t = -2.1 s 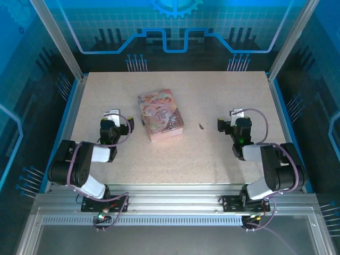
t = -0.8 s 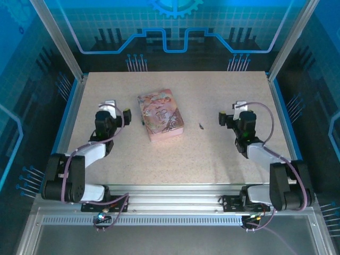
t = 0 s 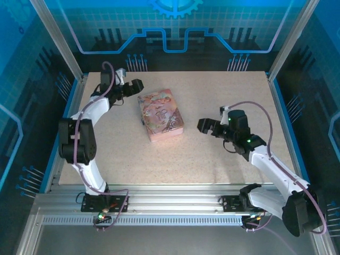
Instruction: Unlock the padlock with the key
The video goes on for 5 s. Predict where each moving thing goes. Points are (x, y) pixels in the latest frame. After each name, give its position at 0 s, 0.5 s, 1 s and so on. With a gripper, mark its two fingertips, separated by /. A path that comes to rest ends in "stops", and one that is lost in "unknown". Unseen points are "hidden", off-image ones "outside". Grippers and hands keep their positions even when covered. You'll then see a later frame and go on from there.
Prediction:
pink illustrated box: (161, 115) (163, 116) (164, 124) (164, 126) (167, 125) (176, 122) (182, 120) (177, 119) stops
small blue padlock: (143, 122) (143, 122) (148, 134) (154, 141) (162, 141) (174, 138) (182, 136) (177, 136) (174, 137) stops
small metal key: (201, 126) (201, 126) hidden hidden hidden hidden hidden (208, 127) stops
robot's left gripper: (129, 90)/(142, 85) (148, 93)/(158, 90) (147, 104)/(156, 102) (142, 115)/(151, 112) (146, 121)/(155, 117) (160, 121)/(169, 118) (157, 121)/(166, 118) (152, 119)/(161, 116) (149, 117)/(159, 113) (145, 120)/(154, 116) (158, 139)/(168, 137)
robot's right gripper: (200, 122)/(214, 126) (191, 138)/(206, 140) (183, 141)/(195, 143) (180, 133)/(189, 135) (186, 120)/(194, 123) (198, 113)/(207, 117) (194, 108)/(203, 111) (190, 109)/(198, 112) (189, 110)/(200, 113) (203, 114)/(212, 116) (207, 128)/(212, 129)

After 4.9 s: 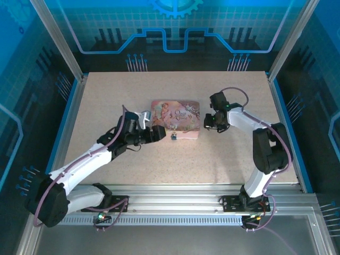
small metal key: (208, 127) (208, 127) (208, 127) (208, 128) hidden (191, 113) (188, 116) (184, 121) (185, 120) (185, 120) (186, 115)
robot's left gripper: (157, 134)/(166, 132) (158, 144)/(167, 141) (157, 144)/(166, 141) (158, 143)/(167, 141) (158, 141)/(168, 138) (164, 123)/(171, 121) (173, 115)/(177, 114) (181, 116)/(183, 116) (186, 118)/(187, 118) (186, 118)/(187, 118) (185, 114)/(185, 114)
robot's right gripper: (207, 126)/(213, 126) (206, 127)/(211, 127) (207, 127)/(211, 127) (208, 128)/(209, 128) (210, 121)/(210, 121) (199, 111)/(200, 111) (191, 118)/(191, 118) (186, 124)/(186, 123) (186, 124)/(186, 123) (186, 123)/(186, 123) (190, 117)/(193, 115)

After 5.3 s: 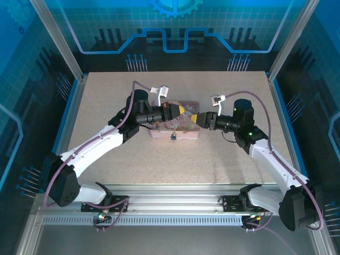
robot's right gripper: (192, 117)/(196, 117) (192, 110)/(195, 111) (187, 111)/(188, 112) (187, 111)/(189, 111) (188, 111)/(188, 111) (188, 111)/(188, 111) (188, 112)/(188, 112) (188, 113)/(188, 113) (187, 118)/(187, 118) (188, 115)/(188, 115) (190, 113)/(191, 113)

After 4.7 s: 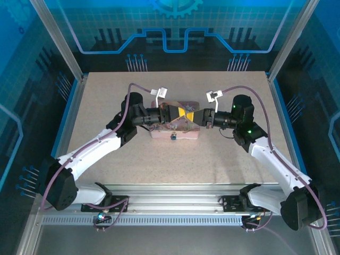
small metal key: (185, 114) (185, 112) (184, 112) (183, 112) (186, 113) (195, 115) (202, 113) (205, 108) (204, 108) (201, 95) (195, 89)
robot's left gripper: (184, 112)/(184, 112) (185, 110)/(185, 110) (184, 110)/(184, 110) (184, 110)/(184, 109) (178, 112)/(182, 109) (163, 129)/(173, 127) (164, 144)/(177, 146) (170, 139)/(184, 142) (175, 137)/(186, 141) stops
robot's right gripper: (188, 115)/(189, 115) (188, 113)/(189, 112) (186, 114)/(187, 113) (186, 115)/(186, 115) (188, 117)/(188, 117) (198, 118)/(198, 118) (205, 116)/(206, 116) (208, 109)/(209, 109) (206, 110)/(206, 110) (203, 98)/(204, 98) (196, 92)/(197, 92)

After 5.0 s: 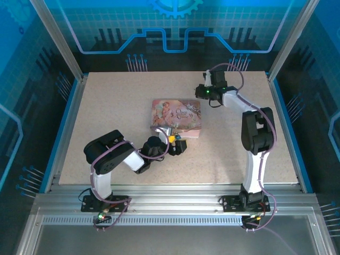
small metal key: (195, 89) (192, 95) (191, 95) (191, 95) (190, 95) (189, 95) stops
robot's left gripper: (175, 137)/(186, 141) (175, 137)/(188, 141) (171, 136)/(182, 138) (168, 138)/(180, 139) (174, 138)/(186, 141) (177, 138)/(187, 140) (174, 136)/(185, 137) (172, 136)/(180, 137) stops
robot's right gripper: (196, 92)/(197, 92) (193, 97)/(194, 97) (193, 98)/(193, 98) (193, 98)/(193, 98) (192, 98)/(192, 98) stops

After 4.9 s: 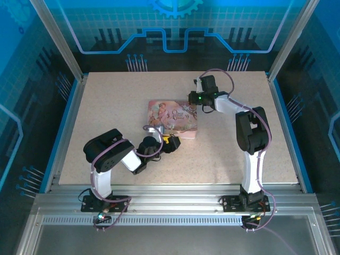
small metal key: (188, 96) (188, 96) (187, 96) (187, 96) (187, 96) (188, 96) (193, 95) (196, 108) (196, 111) (195, 112) (193, 113)
robot's right gripper: (190, 99)/(190, 99) (189, 99)/(190, 99) (190, 98)/(190, 98) (189, 99)/(190, 99) (189, 99)/(189, 99) (190, 98)/(190, 98) (193, 98)/(193, 98) (202, 111)/(202, 111) (199, 114)/(199, 114) (198, 114)/(198, 114) (196, 116)/(197, 116)

